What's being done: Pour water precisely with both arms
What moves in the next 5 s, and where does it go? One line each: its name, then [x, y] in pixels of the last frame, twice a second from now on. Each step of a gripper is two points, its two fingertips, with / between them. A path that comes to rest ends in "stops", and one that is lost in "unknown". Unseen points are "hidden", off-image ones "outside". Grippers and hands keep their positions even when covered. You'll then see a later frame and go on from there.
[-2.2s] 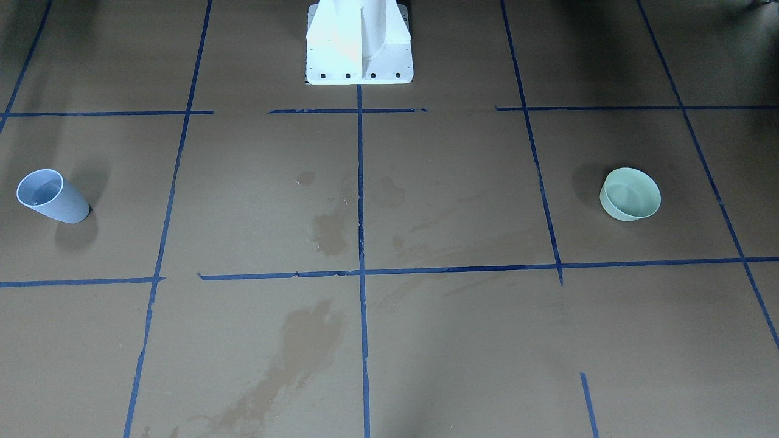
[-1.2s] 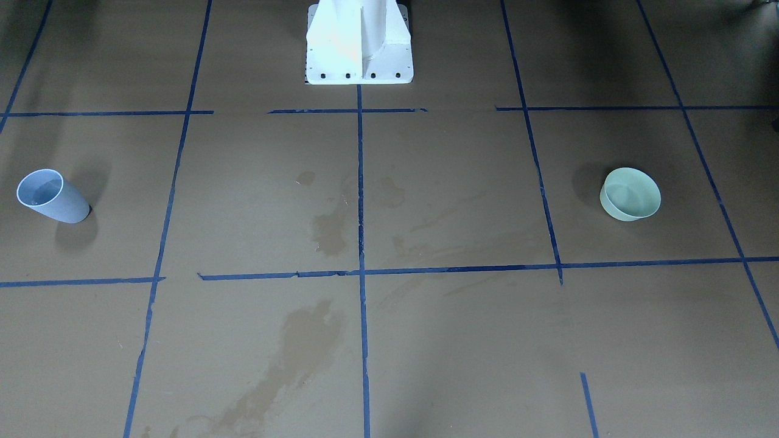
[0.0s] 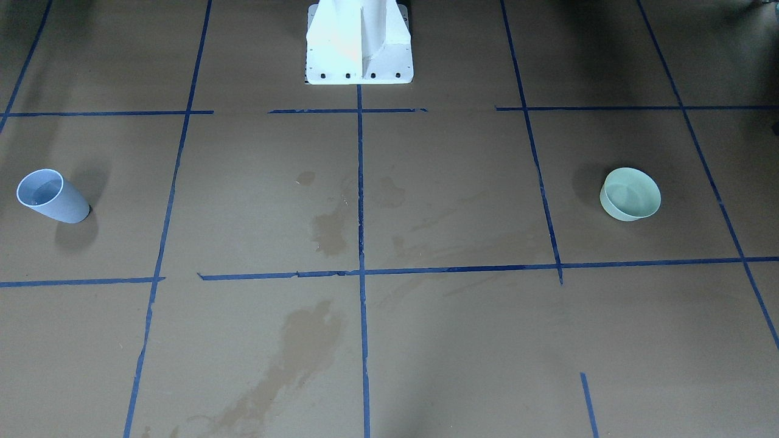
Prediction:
pale green bowl: [631, 195] [631, 195] [631, 195] [625, 195] [605, 198] [586, 201] [508, 195] [417, 187] [389, 189] [361, 192] [360, 192]
robot's left gripper: outside/[778, 132] outside/[757, 136] [728, 168]/[689, 166] [671, 186]/[635, 187] [651, 187]/[627, 187] [621, 198]/[620, 198] [530, 203]/[529, 203] [427, 191]/[425, 191] [388, 194]/[387, 194] [384, 195]/[381, 195] [397, 191]/[367, 186]

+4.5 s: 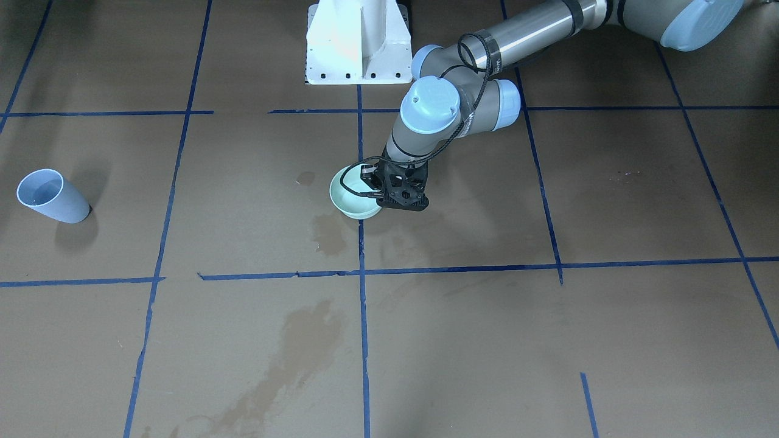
robot's left gripper: [385, 196]/[381, 195] [399, 189]/[365, 184] [429, 159]/[387, 150] [460, 144]/[418, 135] [473, 141]/[432, 133] [477, 139]/[435, 131] [479, 138]/[437, 130] stops
robot's right gripper: outside outside outside [9, 140]/outside [46, 152]/[0, 160] [68, 160]/[21, 164] [81, 168]/[33, 170] [82, 176]/[34, 176] [79, 179]/[32, 181] [81, 182]/[35, 183] [76, 185]/[29, 186]

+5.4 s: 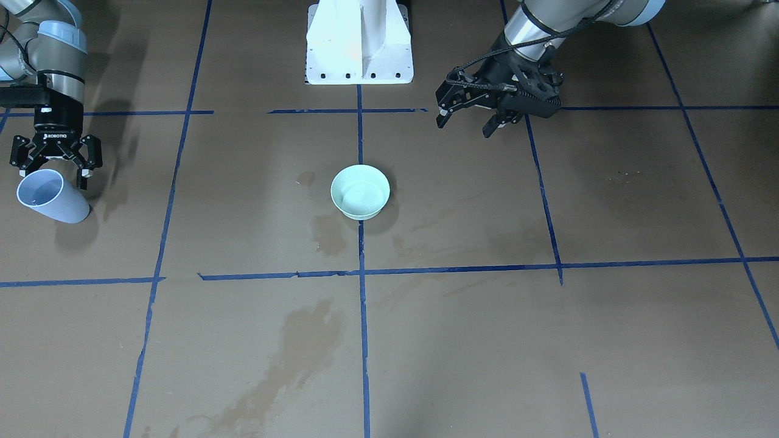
light blue cup: [54, 196] [51, 197] [50, 199] [51, 200] [51, 201] [52, 208] [100, 206] [177, 198] [228, 188] [260, 177] [293, 167]
robot's left gripper: [482, 135]/[439, 126] [483, 132]/[441, 123] [485, 129]/[442, 120] [485, 129]/[441, 120] [485, 129]/[442, 120] [490, 127]/[447, 119] [489, 128]/[447, 119] [490, 130]/[447, 122] [497, 129]/[454, 122] stops
robot's right gripper: [80, 189]/[33, 190] [76, 193]/[28, 193] [72, 200]/[23, 199] [73, 204]/[24, 203] [73, 209]/[29, 209] [71, 220]/[24, 220] [118, 223]/[68, 226] [197, 213]/[149, 219] [286, 182]/[241, 187] [317, 169]/[274, 171] [318, 173]/[279, 174]

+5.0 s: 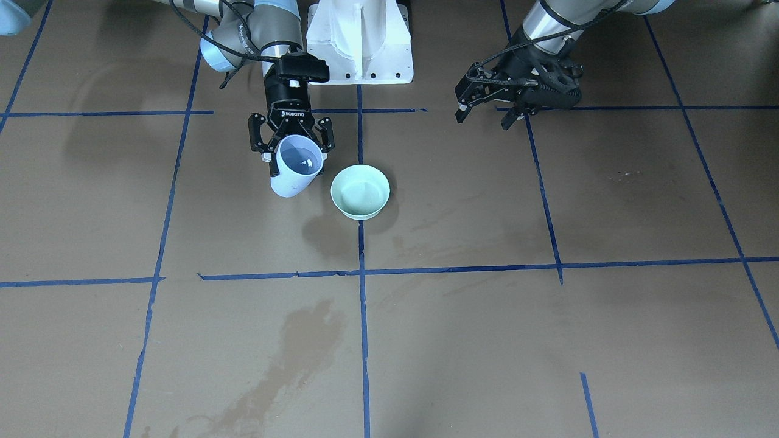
light blue cup: [296, 165] [296, 168] [297, 169] [302, 168] [306, 167] [291, 167] [263, 168] [193, 172] [96, 179] [47, 188] [39, 193]
robot's left gripper: [501, 127]/[459, 120] [501, 126]/[458, 119] [500, 125]/[458, 118] [500, 124]/[458, 116] [499, 121]/[457, 113] [499, 120]/[457, 112] [498, 119]/[456, 111] [503, 122]/[460, 116] [503, 121]/[461, 114] [503, 118]/[460, 111] [507, 113]/[465, 106]
robot's right gripper: [319, 173]/[280, 173] [318, 176]/[287, 172] [316, 179]/[294, 173] [318, 180]/[299, 173] [326, 176]/[299, 172] [335, 169]/[296, 172] [307, 168]/[267, 178] [193, 177]/[157, 187] [90, 182]/[55, 188] [59, 197]/[22, 198] [53, 203]/[15, 203]

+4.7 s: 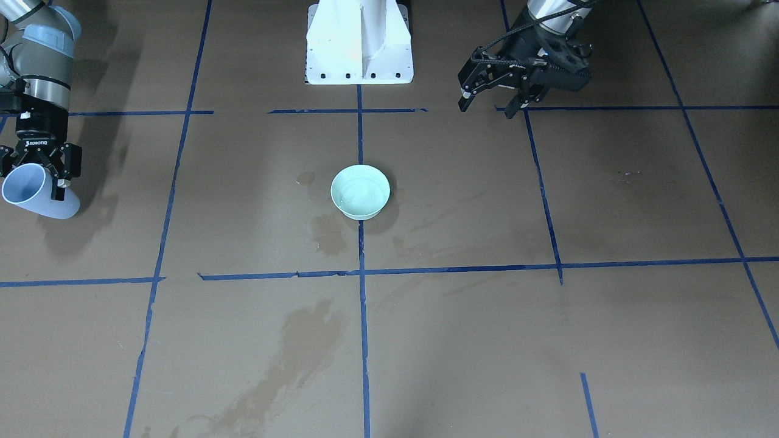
robot's left gripper: [504, 116]/[462, 109] [508, 111]/[466, 103] [508, 109]/[466, 101] [508, 107]/[466, 99] [509, 107]/[467, 100] [509, 107]/[467, 99] [501, 107]/[459, 101] [462, 117]/[421, 114] [430, 152]/[389, 153] [415, 170]/[374, 173] [401, 179]/[367, 183]
robot's right gripper: [56, 200]/[19, 201] [53, 203]/[15, 204] [52, 205]/[13, 205] [53, 202]/[9, 202] [46, 199]/[2, 200] [34, 195]/outside [16, 194]/outside outside outside outside outside

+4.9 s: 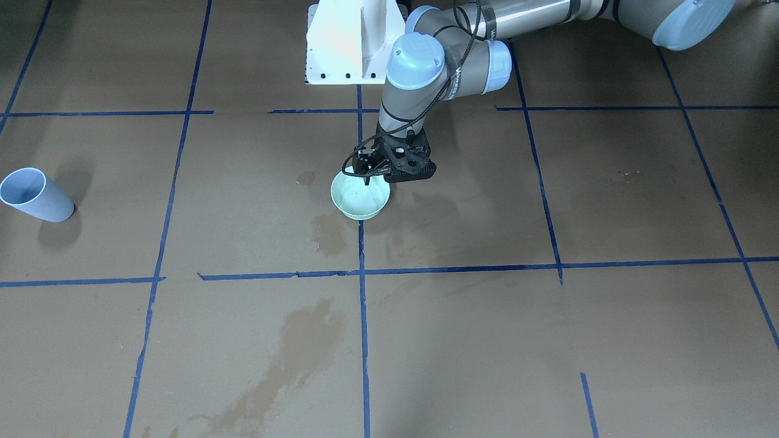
pale green bowl: [360, 192] [362, 192] [363, 192] [396, 190] [446, 187] [512, 184] [579, 181] [630, 178] [635, 175] [640, 172] [640, 172]
robot's left gripper: [404, 177]/[366, 181] [393, 182]/[375, 185] [386, 185]/[384, 185] [417, 188]/[416, 189] [487, 188]/[485, 188] [573, 189]/[572, 189] [636, 187]/[635, 187] [655, 182]/[654, 182] [664, 175]/[661, 175] [691, 178]/[664, 174] [767, 176]/[722, 171]

